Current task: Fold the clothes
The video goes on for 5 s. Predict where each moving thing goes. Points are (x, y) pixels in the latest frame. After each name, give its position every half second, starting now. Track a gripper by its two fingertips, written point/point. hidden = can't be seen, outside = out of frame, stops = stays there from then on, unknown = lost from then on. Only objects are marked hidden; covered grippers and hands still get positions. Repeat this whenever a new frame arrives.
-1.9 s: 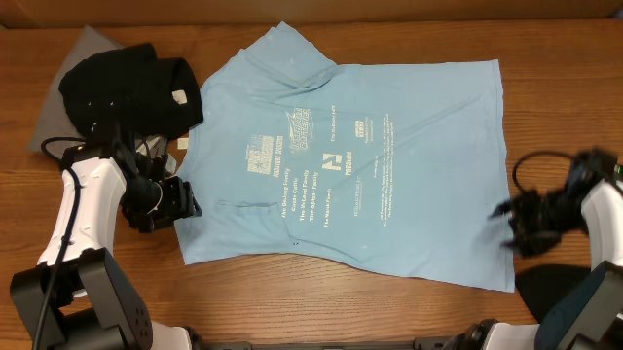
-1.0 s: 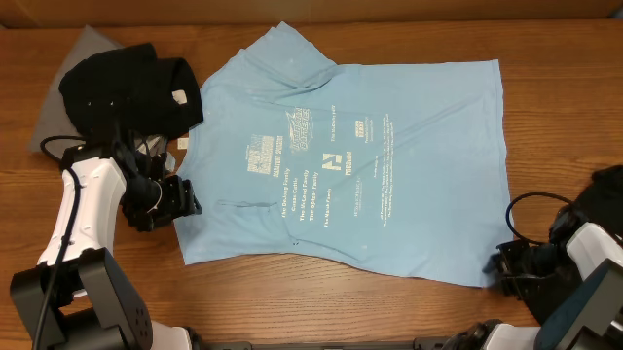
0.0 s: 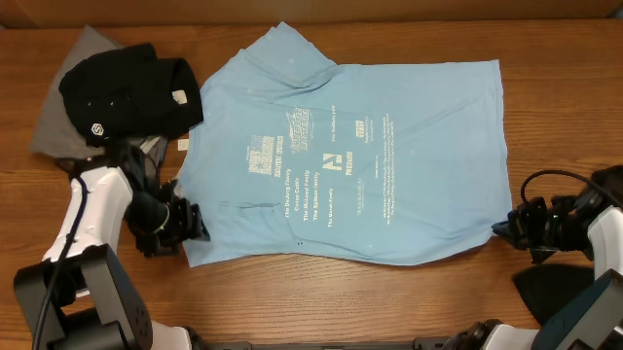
light blue printed T-shirt: (346, 159) (346, 159) (341, 156) (336, 153) (336, 147) (337, 141) (339, 134) stops
robot's left gripper: (179, 251)/(207, 238) (184, 271)/(219, 252) (200, 261)/(203, 260) (184, 263)/(184, 263) (178, 227)/(178, 227) (192, 197)/(193, 196) (188, 187)/(188, 186) (184, 183)/(185, 183) (182, 179)/(184, 179) stops
robot's right gripper: (494, 228)/(494, 228) (490, 224)/(490, 224) (490, 225)/(490, 225) (490, 229)/(490, 229) (497, 211)/(498, 211) (507, 188)/(507, 188) (500, 177)/(500, 178) (489, 178)/(489, 180) (486, 170)/(487, 171) (491, 164)/(505, 189) (506, 192)/(515, 206)

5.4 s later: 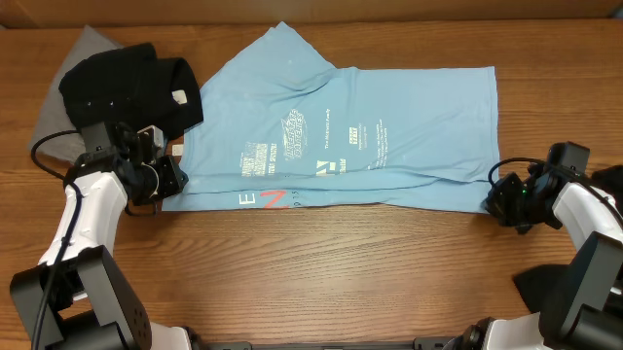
light blue printed T-shirt: (339, 133) (339, 133) (339, 133) (339, 133) (344, 139) (349, 145) stops
robot's left gripper: (179, 180)/(185, 178) (190, 188)/(204, 183) (199, 192)/(211, 188) (200, 190)/(212, 186) (200, 190)/(210, 186) (198, 191)/(212, 185) (205, 197)/(217, 191) (199, 189)/(213, 184) (184, 195)/(205, 190) stops
robot's right gripper: (483, 203)/(487, 208) (491, 196)/(499, 206) (494, 196)/(504, 207) (488, 198)/(499, 208) (501, 221)/(502, 221) (517, 213)/(532, 229) (486, 162)/(504, 176) (482, 169)/(498, 181) (489, 173)/(489, 173) (506, 170)/(507, 170) (499, 159)/(509, 172)

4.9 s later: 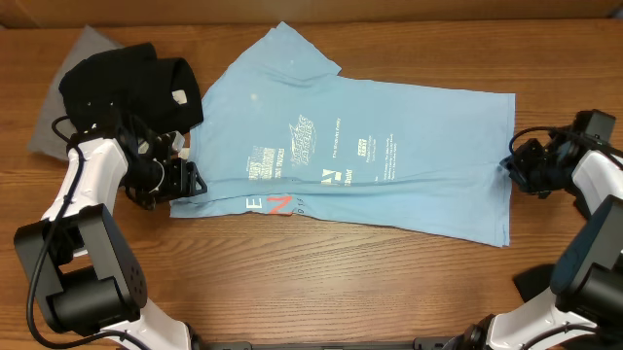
robot's left gripper: (180, 195)/(205, 189) (199, 184)/(225, 182) (201, 185)/(224, 185) (212, 189)/(215, 189) (200, 202)/(214, 200) (182, 201)/(202, 195) (188, 200)/(199, 196) (197, 178)/(197, 178) (200, 166)/(204, 165) (249, 181)/(249, 181) (252, 155)/(255, 155)
robot's right gripper: (501, 163)/(510, 174) (500, 140)/(510, 153) (492, 147)/(502, 160) (492, 148)/(502, 161) (492, 148)/(502, 161) (492, 152)/(502, 166) stops

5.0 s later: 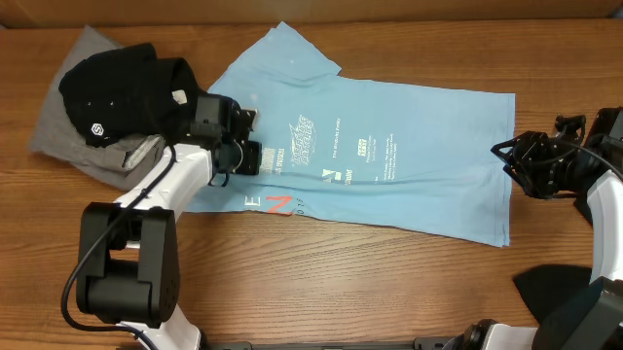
light blue printed T-shirt: (349, 147) (349, 147) (349, 147) (349, 147) (349, 147) (349, 147) (349, 147) (349, 147) (349, 147) (349, 147) (347, 161)
robot's left gripper: (252, 155)/(255, 155) (258, 167)/(258, 167) (263, 164)/(263, 164) (260, 172)/(260, 172) (271, 188)/(271, 188) (257, 166)/(258, 167) (233, 116)/(259, 121) (221, 161)/(241, 163) (177, 211)/(199, 205) (185, 215)/(197, 211) (194, 242)/(194, 242)
robot's right gripper: (492, 151)/(504, 167) (491, 152)/(503, 169) (491, 150)/(504, 167) (491, 151)/(504, 168) (491, 151)/(504, 168) (491, 151)/(504, 168) (494, 137)/(507, 153) (477, 190)/(498, 212) (470, 228)/(484, 248) (478, 237)/(478, 238) (486, 260)/(486, 260)

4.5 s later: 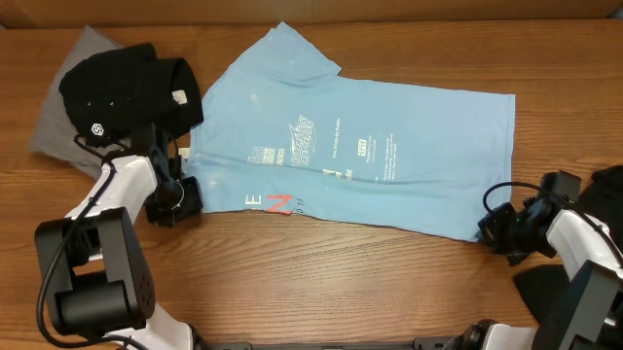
light blue printed T-shirt: (349, 147) (347, 161) (344, 175) (343, 184) (343, 184) (343, 184) (343, 184) (343, 184) (343, 185) (344, 189) (346, 192)
robot's left gripper: (185, 215)/(197, 211) (194, 242)/(194, 242) (179, 257)/(180, 257) (161, 254)/(175, 248) (200, 104)/(220, 105) (229, 62)/(258, 66) (247, 61)/(272, 66) (268, 65)/(274, 66) (270, 70)/(270, 70) (259, 96)/(259, 96) (249, 131)/(265, 132)
robot's right gripper: (478, 237)/(478, 238) (486, 260)/(486, 260) (490, 273)/(490, 273) (502, 240)/(518, 265) (501, 155)/(515, 175) (493, 153)/(508, 172) (496, 160)/(513, 181) stops

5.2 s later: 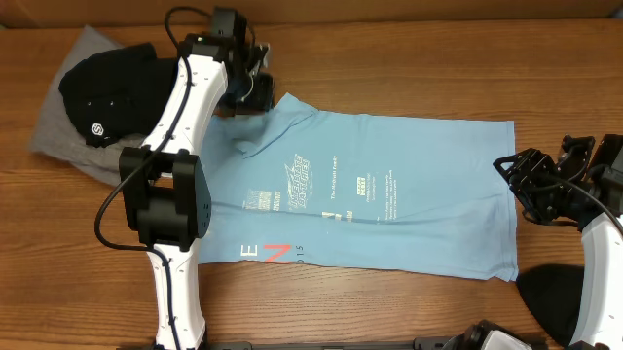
robot's left gripper: (254, 99)/(273, 101) (272, 89)/(293, 94) (276, 89)/(292, 93) (279, 89)/(291, 92) (289, 95)/(289, 95) (293, 101)/(293, 101) (275, 89)/(291, 92) (277, 94)/(292, 97) (287, 96)/(287, 96) (291, 93)/(291, 93) (303, 121)/(303, 121)

